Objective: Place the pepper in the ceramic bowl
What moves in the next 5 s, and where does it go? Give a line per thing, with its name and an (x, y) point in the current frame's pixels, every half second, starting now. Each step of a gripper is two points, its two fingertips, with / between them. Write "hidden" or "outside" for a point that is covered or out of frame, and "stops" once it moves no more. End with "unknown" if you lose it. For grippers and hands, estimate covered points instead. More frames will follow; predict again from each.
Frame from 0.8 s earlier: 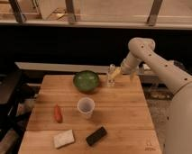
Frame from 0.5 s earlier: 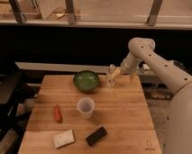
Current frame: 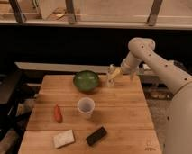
robot's right gripper: (113, 80)/(130, 81) (113, 80)/(130, 81) (113, 80)/(130, 81) (112, 79)/(130, 81) (98, 78)/(115, 75) (77, 87)/(94, 80) (74, 91)/(90, 83) (72, 91)/(88, 80) (61, 98)/(76, 85) (46, 106)/(61, 93) (46, 106)/(61, 93)

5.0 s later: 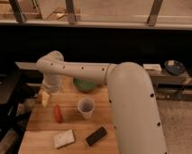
red pepper: (58, 114) (58, 114) (58, 114) (58, 113) (57, 112) (56, 110) (59, 104) (62, 96) (67, 89) (77, 83) (84, 80)
robot's right gripper: (46, 106)/(61, 93) (44, 113)/(61, 101) (45, 117)/(62, 106) (50, 119)/(65, 111) (54, 119)/(59, 116) (56, 115)/(57, 115) (56, 104)/(57, 103) (66, 93)/(67, 93) (66, 93)/(67, 93) (78, 88)/(79, 87) (86, 83)/(87, 83)

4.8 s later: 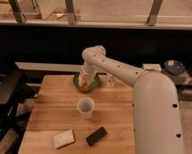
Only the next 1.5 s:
robot's right gripper: (84, 85)/(85, 85) (84, 82)/(90, 81) (79, 82)/(91, 81) (79, 82)/(91, 82)

